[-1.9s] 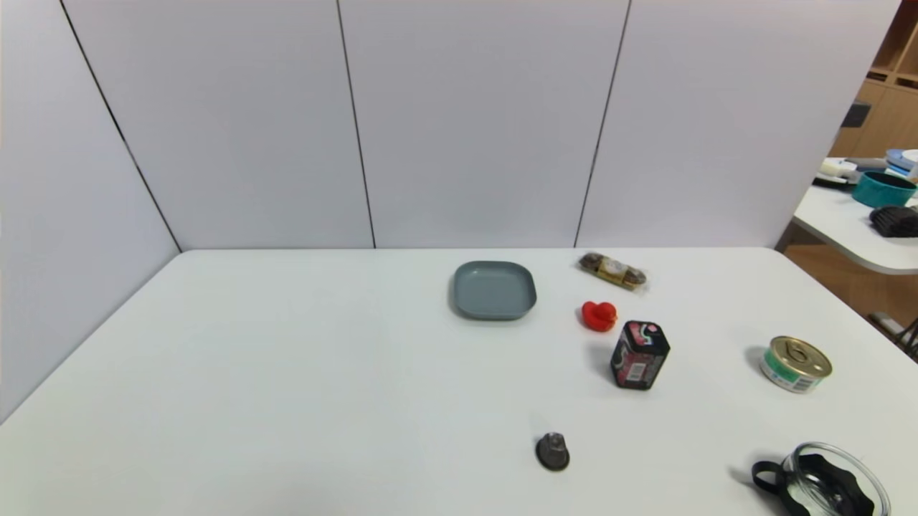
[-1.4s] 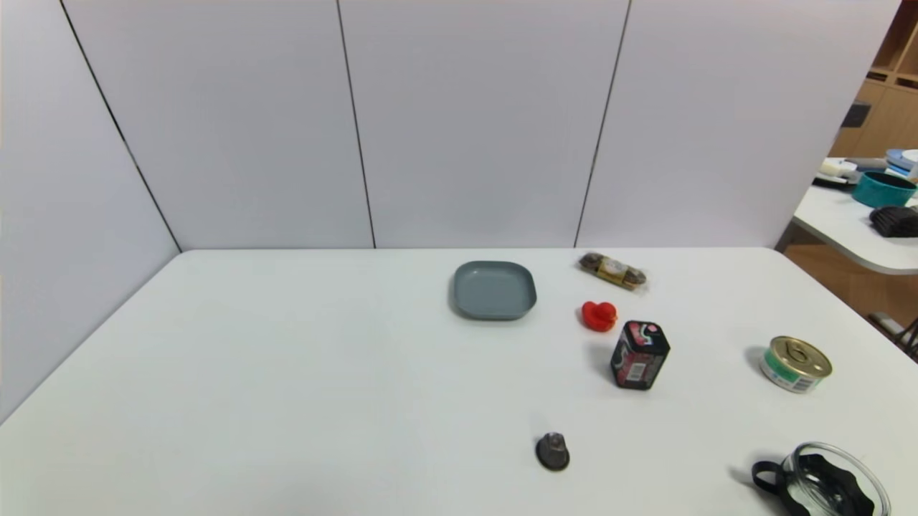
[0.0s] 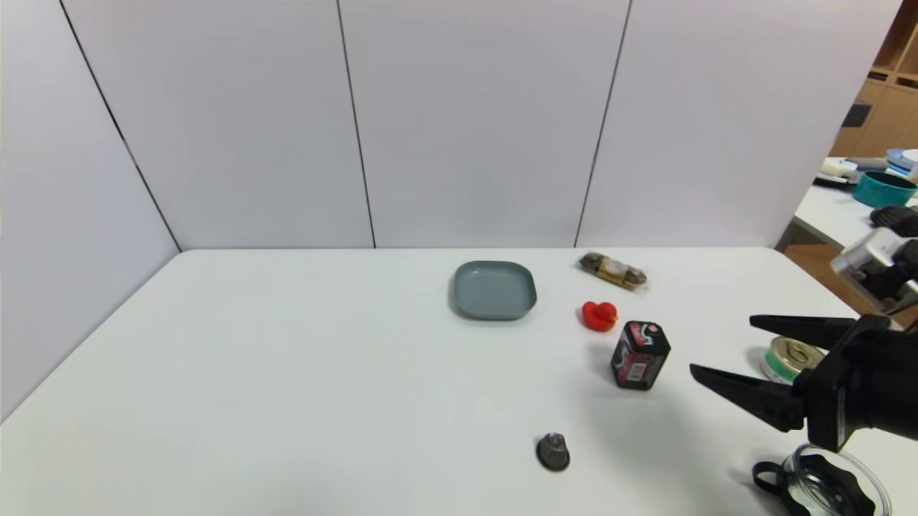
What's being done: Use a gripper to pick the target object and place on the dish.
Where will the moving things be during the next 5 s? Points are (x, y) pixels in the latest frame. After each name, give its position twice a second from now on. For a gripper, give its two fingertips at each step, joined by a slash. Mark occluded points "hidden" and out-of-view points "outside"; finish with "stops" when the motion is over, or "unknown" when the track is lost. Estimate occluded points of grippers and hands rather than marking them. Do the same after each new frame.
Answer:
robot's right gripper: (694, 366)/(753, 321) (674, 410)/(728, 363) (640, 390)/(693, 351) (618, 386)/(671, 354) (599, 378)/(656, 357) (593, 365)/(654, 350) (593, 357)/(661, 349) (593, 357)/(661, 349) (593, 355)/(662, 348) (612, 351)/(646, 348) (616, 350)/(645, 347)

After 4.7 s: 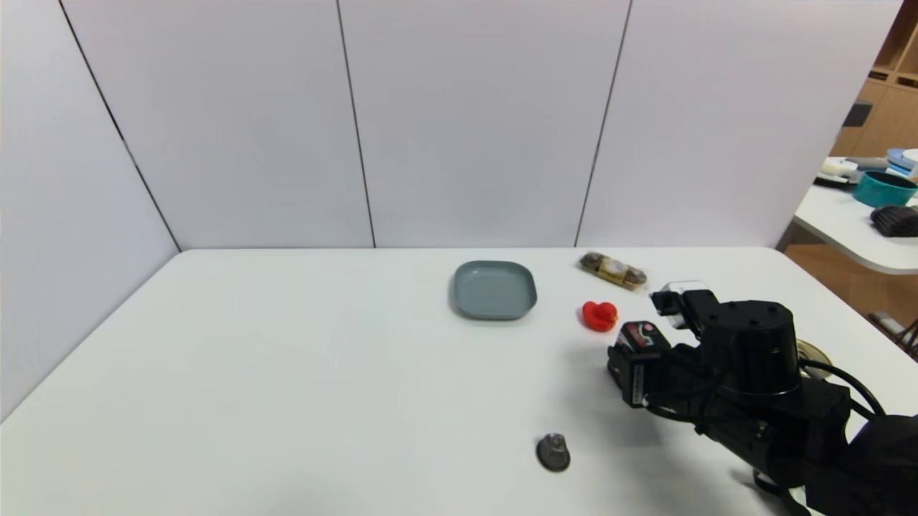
black and red gum container: (640, 354) (644, 352) (663, 307) (604, 282) (545, 258) (497, 239) (493, 244) (489, 249) (483, 264) stops
robot's right gripper: (614, 351)/(644, 348) (619, 349)/(648, 346) (634, 299)/(666, 295) (621, 200)/(654, 198) (536, 182)/(564, 178) (475, 241)/(497, 236) (467, 272)/(488, 267) (468, 258)/(489, 254) (468, 257)/(501, 249) (460, 250)/(506, 239) (484, 169)/(545, 151)

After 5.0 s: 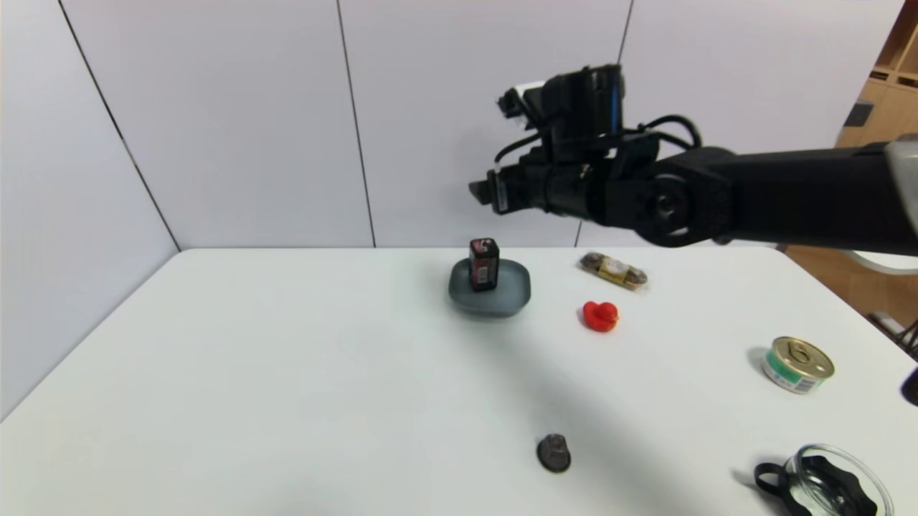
robot's right gripper: (484, 169)/(545, 151) (660, 59)/(747, 38) outside outside outside outside outside outside stops

